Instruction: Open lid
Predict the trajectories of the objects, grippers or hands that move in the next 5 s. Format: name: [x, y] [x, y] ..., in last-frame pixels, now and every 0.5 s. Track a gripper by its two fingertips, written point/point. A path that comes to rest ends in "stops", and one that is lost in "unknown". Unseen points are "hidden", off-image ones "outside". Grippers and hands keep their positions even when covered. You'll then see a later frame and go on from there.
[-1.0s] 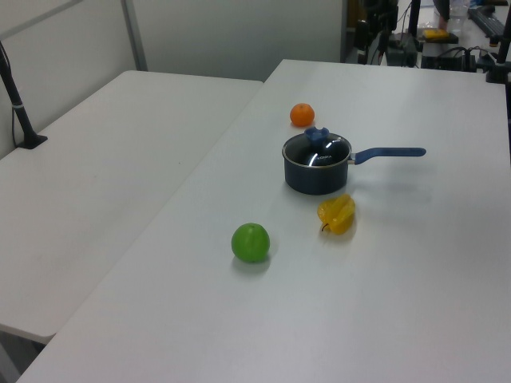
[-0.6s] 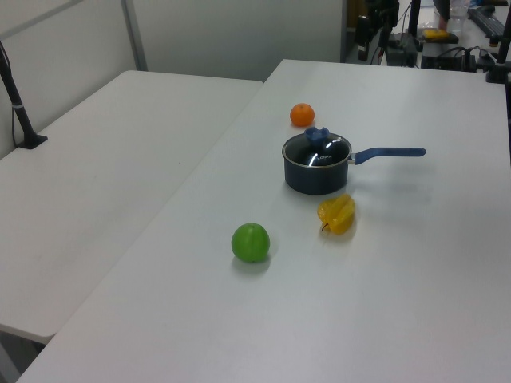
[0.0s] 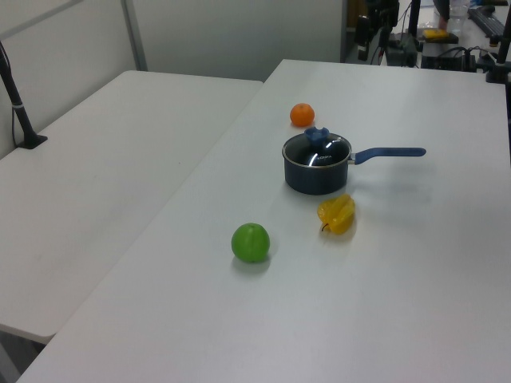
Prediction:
glass lid with blue knob: [317, 148] [317, 148] [317, 148] [317, 148] [317, 148] [317, 148] [317, 148] [317, 146] [318, 132] [340, 106] [370, 94]
gripper: [382, 49]/[363, 61] [382, 49]/[363, 61] [380, 55]/[363, 66] [355, 88]/[346, 101] [327, 120]/[320, 134] [325, 126]/[318, 139] [320, 128]/[314, 140] [319, 130]/[314, 140] [319, 114]/[314, 124] [342, 88]/[335, 96] [380, 74]/[373, 81]

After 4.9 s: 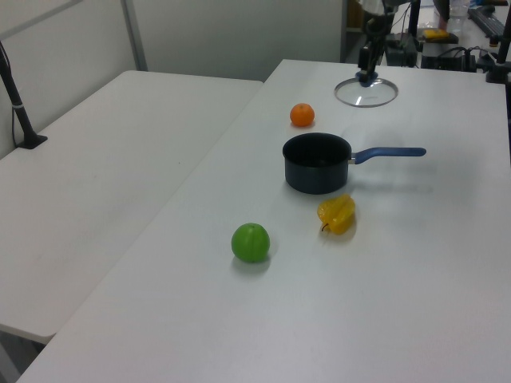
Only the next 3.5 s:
glass lid with blue knob: [366, 91] [378, 102] [370, 121] [371, 125] stops
gripper: [371, 76]/[364, 83] [382, 88]/[375, 95] [374, 107]/[368, 114] [374, 112]/[368, 119] [375, 114]/[368, 123] [375, 102]/[365, 113] [379, 70]/[365, 80] [371, 82]/[358, 95]

